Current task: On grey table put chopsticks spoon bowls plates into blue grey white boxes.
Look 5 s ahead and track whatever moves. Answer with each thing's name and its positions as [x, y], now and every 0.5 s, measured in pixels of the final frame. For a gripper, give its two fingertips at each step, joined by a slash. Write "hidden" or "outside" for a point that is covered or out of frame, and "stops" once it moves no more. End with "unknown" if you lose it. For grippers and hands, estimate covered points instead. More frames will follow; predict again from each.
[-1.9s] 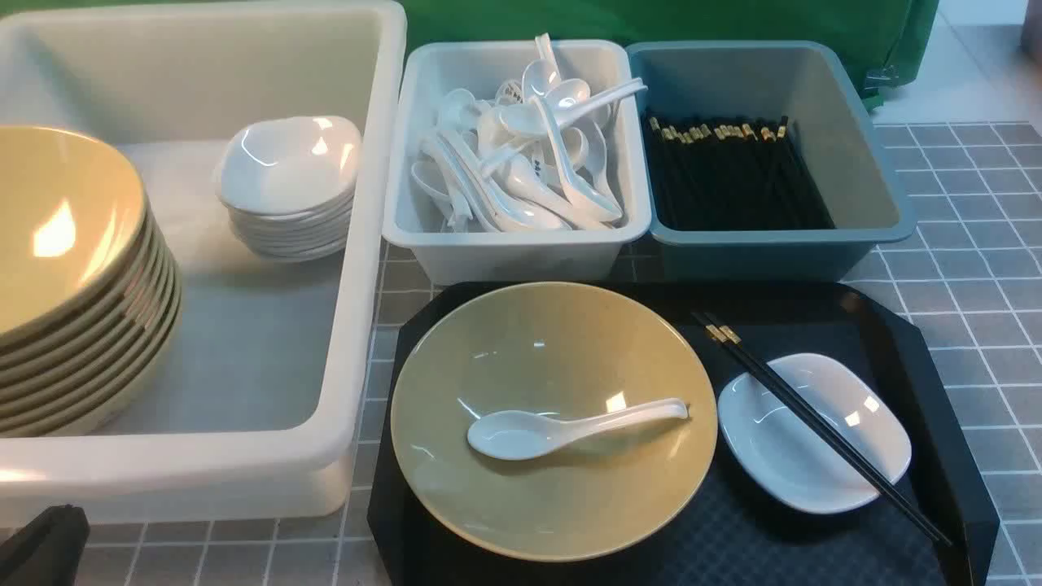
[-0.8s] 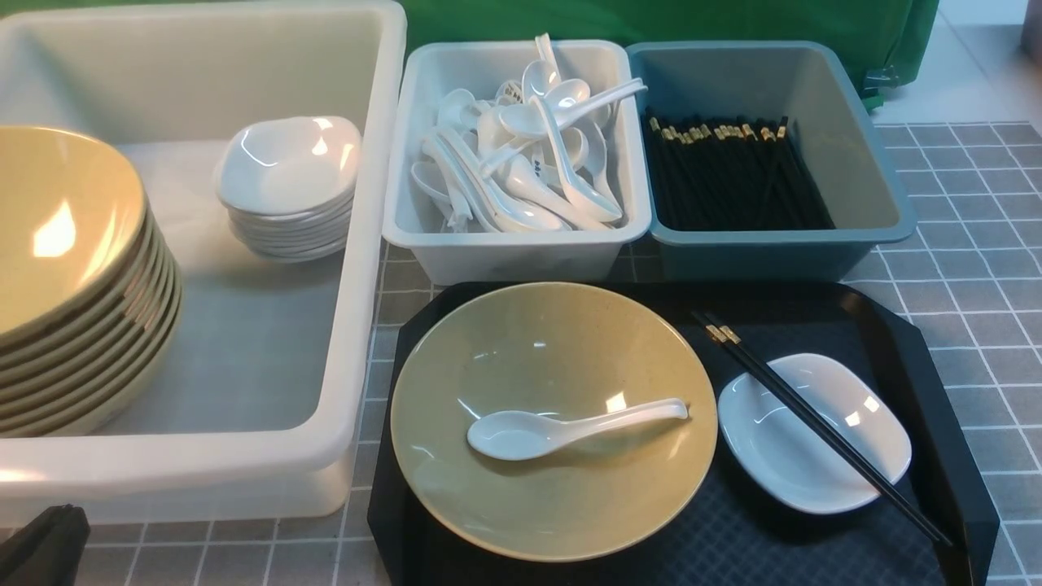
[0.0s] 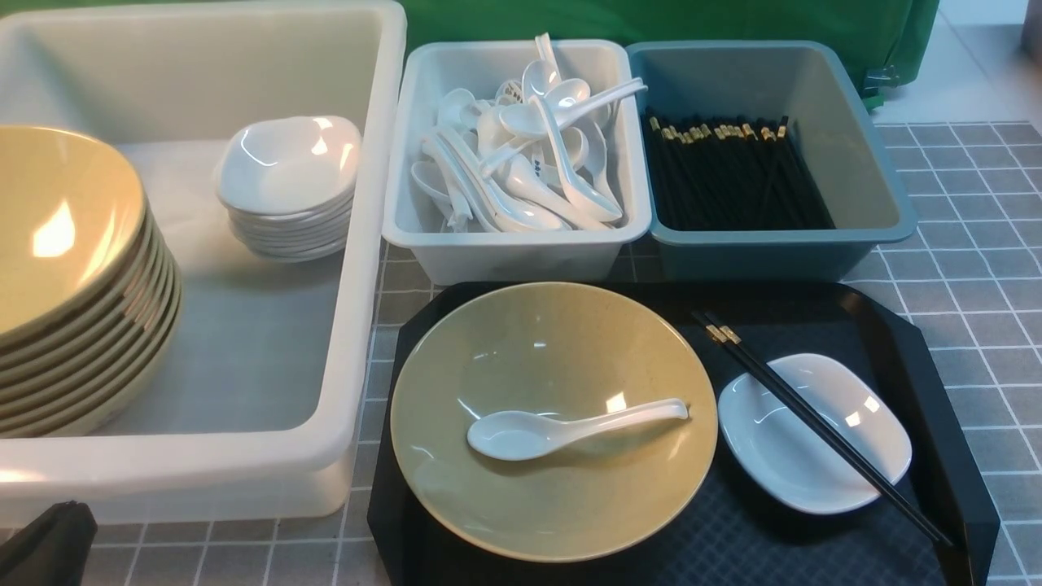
black chopsticks with gold bands: [824, 428] [824, 428] [824, 428] [824, 428] [824, 428] [824, 428] [827, 423] [860, 399] [886, 262] [835, 52] [784, 104]
robot's left gripper: [70, 526]/[70, 526] [53, 459]/[53, 459] [18, 411]/[18, 411] [85, 342]/[85, 342] [361, 350]/[361, 350] [452, 394]/[452, 394] [441, 390]/[441, 390] [437, 386]/[437, 386] [483, 326]/[483, 326] [560, 30]/[560, 30] [514, 15]/[514, 15]
robot's right gripper: outside outside outside outside [884, 382]/[894, 374] [788, 412]/[832, 376] [786, 417]/[805, 401] [803, 413]/[817, 403] [845, 240]/[865, 232] outside [730, 38]/[746, 37]

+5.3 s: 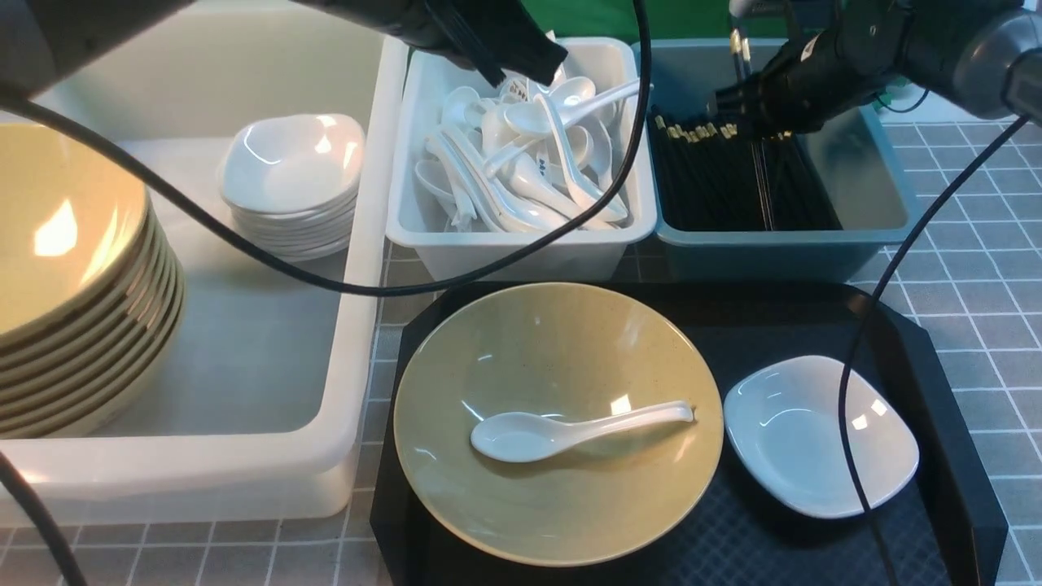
black chopsticks with gold bands: [754, 135] [759, 157] [764, 179] hidden hidden hidden hidden [764, 179] [764, 179] [764, 179] hidden
white soup spoon: [570, 430] [570, 430] [570, 430] [570, 430] [558, 399] [540, 288] [522, 178] [508, 90] stops
large yellow bowl: [554, 422] [554, 422] [554, 422] [554, 422] [554, 422] [554, 422] [554, 422] [557, 421] [574, 417] [591, 413] [369, 311]
robot's left gripper: [515, 26]/[515, 26] [391, 72]/[391, 72] [223, 385]/[223, 385] [222, 416]/[222, 416] [233, 355]/[233, 355] [328, 180]/[328, 180] [319, 120]/[319, 120] [401, 178]/[438, 197] [502, 269]/[545, 314] [512, 334]/[527, 346] [370, 112]/[372, 113]
robot's right gripper: [736, 136]/[756, 136] [742, 101]/[782, 84] [601, 332]/[615, 287] [615, 455]/[614, 406] [607, 431]/[606, 417] [561, 89]/[571, 76] [524, 108]/[571, 84] [631, 49]/[661, 27] [743, 120]/[747, 116] [820, 214]/[824, 209] [667, 197]/[671, 191]

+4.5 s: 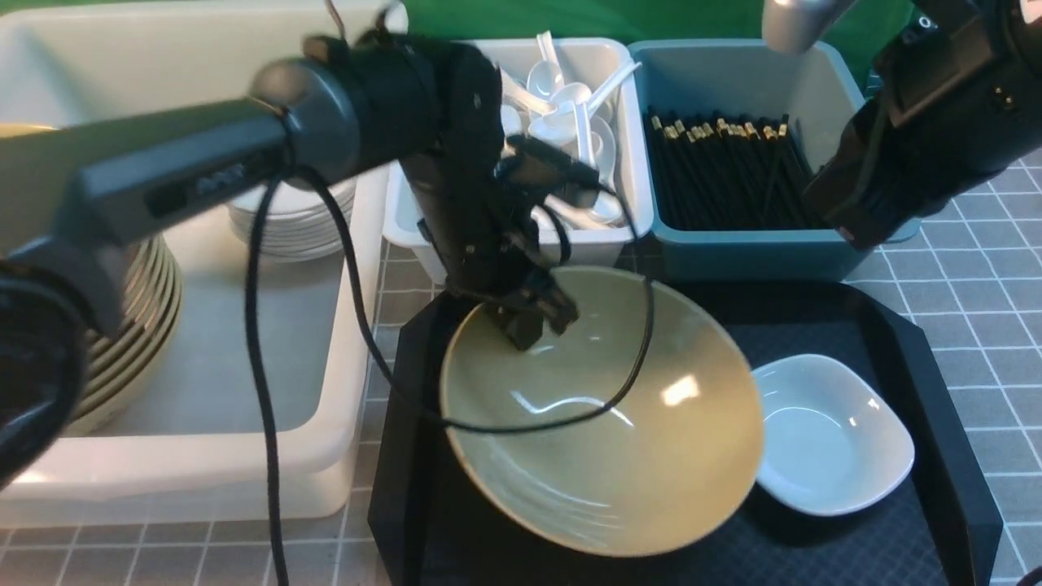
large yellow bowl: [602, 410] [353, 304] [103, 198] [19, 195] [17, 215] stops
small white dish: [816, 433] [816, 433] [816, 433] [816, 433] [816, 433] [816, 433] [816, 436] [807, 423] [649, 185] [248, 43] [276, 128]
robot's left gripper: [516, 331]/[528, 341] [334, 87]/[336, 87] outside outside outside [423, 218]/[496, 243] [697, 358]/[757, 391] [758, 414]/[768, 419] [587, 112]/[588, 113] [173, 2]/[175, 2] [228, 111]/[242, 112]
robot's right gripper: [817, 211]/[821, 207] [649, 194]/[653, 188] [554, 177]/[557, 169] [566, 198]/[569, 189] [560, 186]/[564, 175] [859, 236]/[867, 229] [1020, 375]/[1031, 368] [1008, 351]/[1019, 344] [884, 289]/[892, 281] [584, 293]/[589, 281] [619, 262]/[624, 248]

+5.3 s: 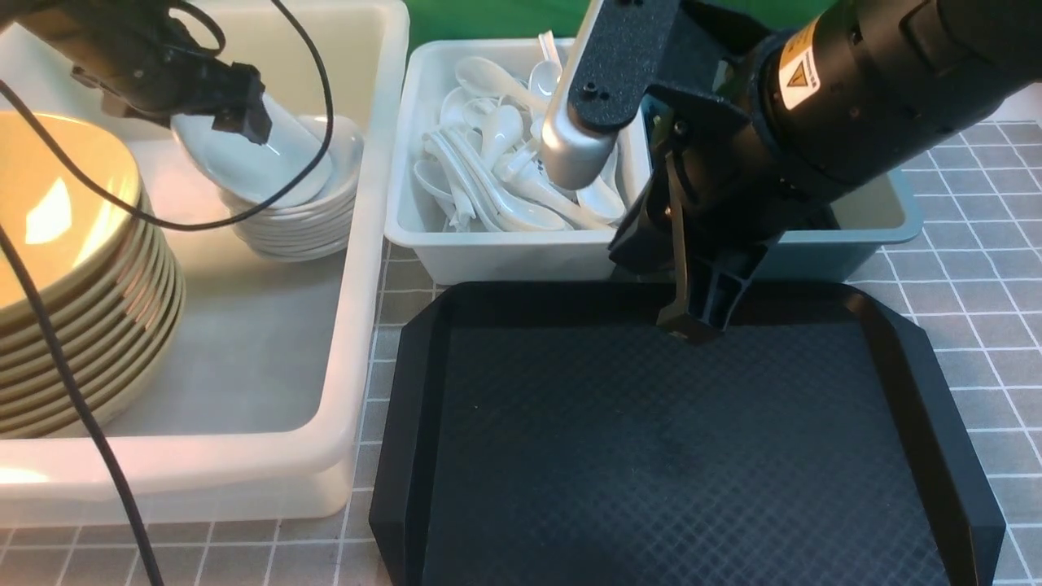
small white dish: [252, 148] [287, 159] stops
robot's left gripper: [199, 118]/[265, 129] [157, 40]/[224, 53] [30, 77]/[30, 77] outside outside outside outside outside outside outside outside
robot's right gripper: [625, 269]/[630, 255] [643, 294]/[648, 279] [654, 225]/[662, 210] [816, 221]/[829, 200] [1008, 212]/[1026, 185] [1003, 225]/[1024, 194] [971, 241]/[977, 234] outside outside stops

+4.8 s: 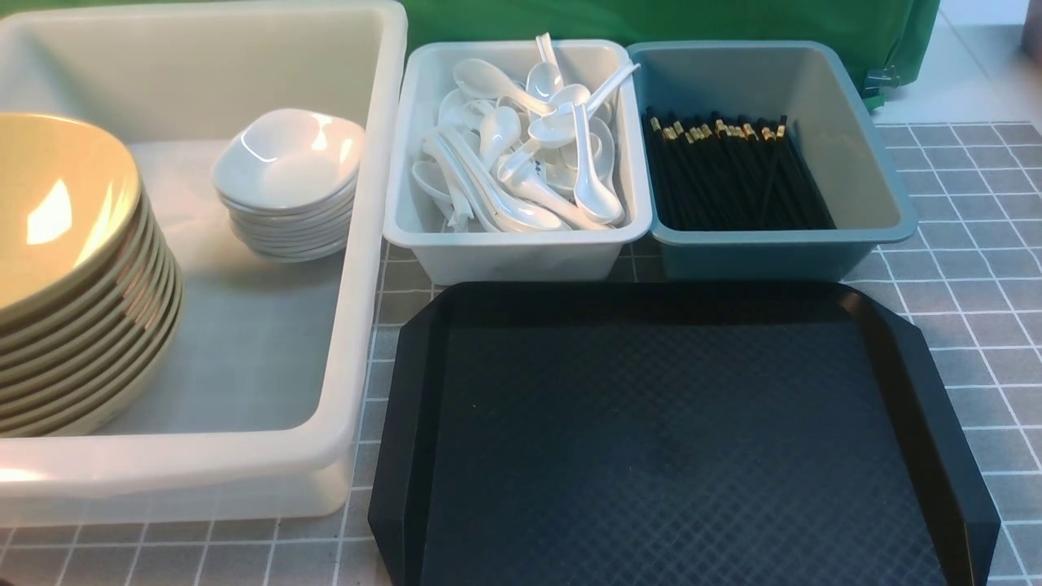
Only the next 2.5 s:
robot's left gripper: outside outside [41, 529]/[42, 529] stops

